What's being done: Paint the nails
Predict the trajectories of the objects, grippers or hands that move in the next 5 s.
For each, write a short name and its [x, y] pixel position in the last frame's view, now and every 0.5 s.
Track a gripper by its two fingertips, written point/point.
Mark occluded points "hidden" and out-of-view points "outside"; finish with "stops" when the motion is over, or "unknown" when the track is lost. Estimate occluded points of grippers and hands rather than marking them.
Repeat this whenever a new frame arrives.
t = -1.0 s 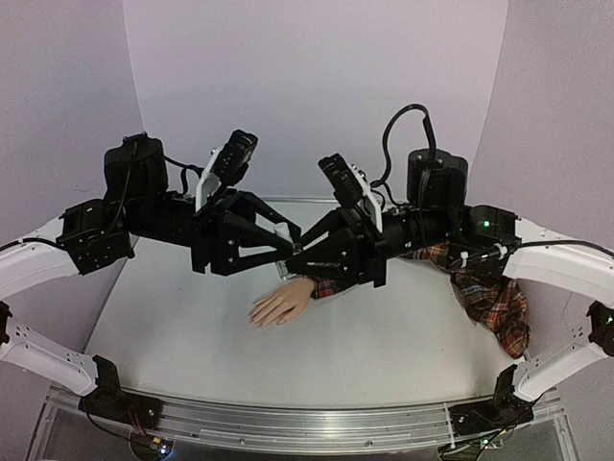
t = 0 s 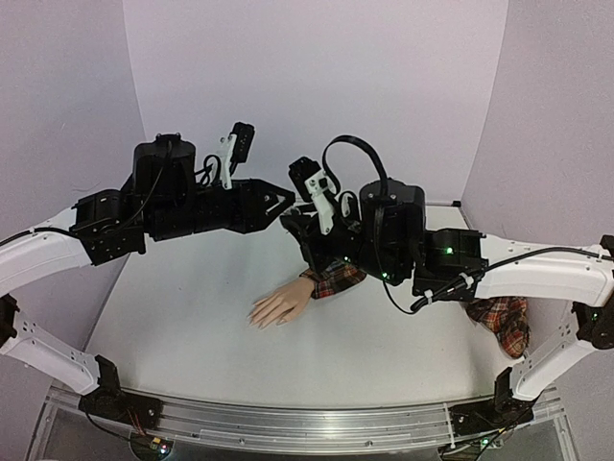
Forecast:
clear nail polish bottle with white cap: [286, 211] [285, 223] [294, 262] [300, 226] [296, 221] [291, 216] [290, 226] [294, 257] [292, 223] [287, 214] [284, 219]
left gripper: [294, 199]/[291, 195] [295, 214]/[295, 209] [296, 251]/[301, 243] [287, 196]/[284, 193] [290, 199]/[287, 196] [293, 202]/[290, 198] [296, 218]/[296, 210] [300, 248]/[306, 232] [299, 205]/[296, 202] stops
right gripper: [282, 221]/[291, 209] [283, 234]/[293, 221] [294, 274]/[304, 255] [295, 235]/[305, 225] [291, 231]/[301, 220] [287, 227]/[297, 215] [287, 238]/[297, 224] [293, 268]/[303, 250] [288, 233]/[298, 221] [284, 224]/[293, 212] [281, 229]/[291, 217]

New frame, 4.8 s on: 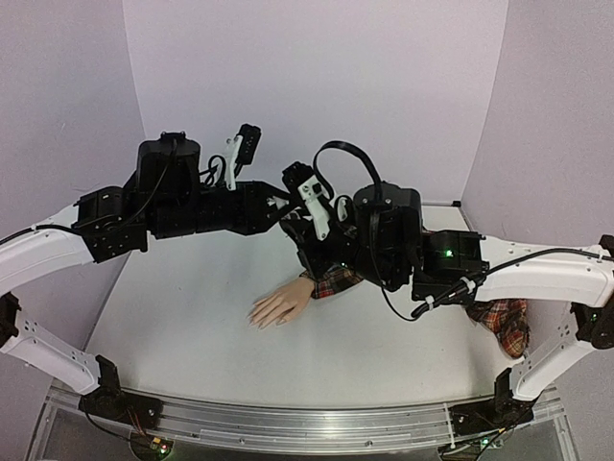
clear nail polish bottle with white cap: [285, 212] [284, 232] [284, 252] [295, 241] [299, 234] [302, 242] [310, 279] hidden hidden [328, 323] [328, 323]
left gripper: [296, 202]/[293, 198] [293, 215]/[291, 211] [296, 243]/[298, 228] [296, 229]/[295, 221] [302, 221]/[300, 217] [307, 230]/[305, 226] [315, 271]/[316, 266] [320, 304]/[325, 293] [326, 336]/[333, 318] [327, 328]/[339, 306] [217, 242]/[218, 227]
right gripper: [281, 224]/[291, 212] [282, 240]/[291, 227] [284, 261]/[293, 245] [292, 249]/[302, 236] [296, 243]/[306, 230] [311, 249]/[318, 234] [383, 277]/[373, 249] [411, 277]/[404, 249] [432, 274]/[430, 247] [445, 269]/[444, 243] [458, 272]/[459, 247]

